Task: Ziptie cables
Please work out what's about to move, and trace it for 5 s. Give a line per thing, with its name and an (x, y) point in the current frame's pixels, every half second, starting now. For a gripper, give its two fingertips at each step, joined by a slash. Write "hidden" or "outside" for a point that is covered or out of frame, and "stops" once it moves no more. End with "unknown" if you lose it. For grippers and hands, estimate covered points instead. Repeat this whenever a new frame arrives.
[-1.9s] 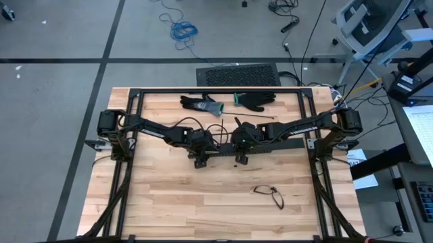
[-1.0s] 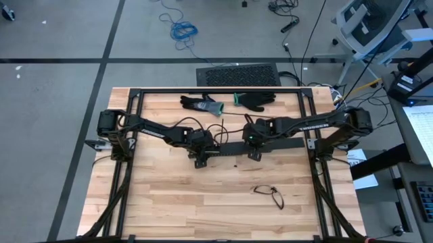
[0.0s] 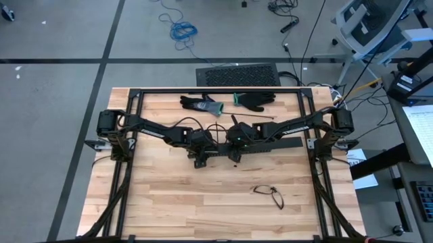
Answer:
robot's left gripper: (208, 147)/(208, 157) (209, 146)/(210, 156) (209, 147)/(210, 156) (207, 147)/(209, 162) (222, 145)/(224, 159) (215, 144)/(220, 157) (215, 144)/(221, 158) (217, 144)/(221, 157) (220, 145)/(223, 157) stops
robot's right gripper: (230, 148)/(230, 148) (235, 144)/(235, 144) (236, 144)/(236, 144) (239, 145)/(239, 145) (246, 139)/(246, 139) (246, 137)/(246, 137) (245, 135)/(245, 135) stops

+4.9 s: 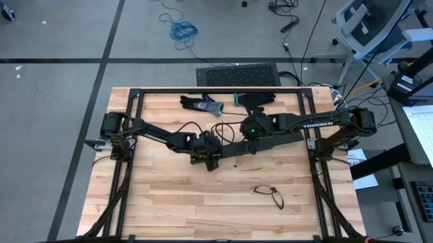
robot's right gripper: (244, 134)/(244, 134) (247, 139)/(247, 139) (253, 143)/(253, 143) (245, 145)/(245, 145) (232, 149)/(232, 149) stops

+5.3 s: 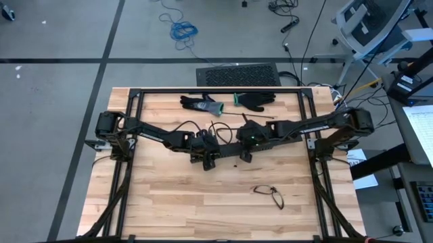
robot's right gripper: (234, 144)/(234, 144) (244, 146)/(244, 146) (233, 149)/(233, 149) (231, 148)/(231, 148) (231, 148)/(231, 148) (231, 148)/(231, 148) (231, 148)/(231, 148) (231, 148)/(231, 148) (231, 148)/(231, 148) (235, 141)/(235, 141) (240, 146)/(240, 146)

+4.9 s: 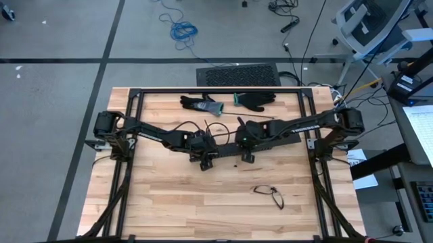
robot's right gripper: (241, 145)/(241, 145) (231, 148)/(231, 148) (224, 150)/(224, 150) (217, 153)/(217, 153) (215, 145)/(215, 145) (222, 137)/(222, 137) (232, 145)/(232, 145) (224, 141)/(224, 141) (237, 147)/(237, 147) (223, 151)/(223, 151) (218, 148)/(218, 148)

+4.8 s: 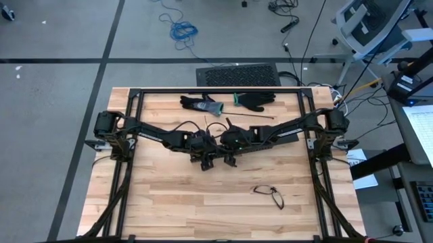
robot's right gripper: (220, 150)/(220, 150) (217, 144)/(217, 144) (235, 147)/(235, 147) (223, 153)/(223, 153) (221, 142)/(221, 142) (223, 135)/(223, 135) stops

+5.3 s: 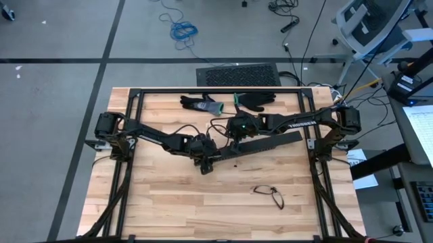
robot's right gripper: (225, 133)/(225, 133) (238, 142)/(238, 142) (236, 149)/(236, 149) (224, 152)/(224, 152) (220, 152)/(220, 152) (221, 137)/(221, 137) (223, 137)/(223, 137) stops

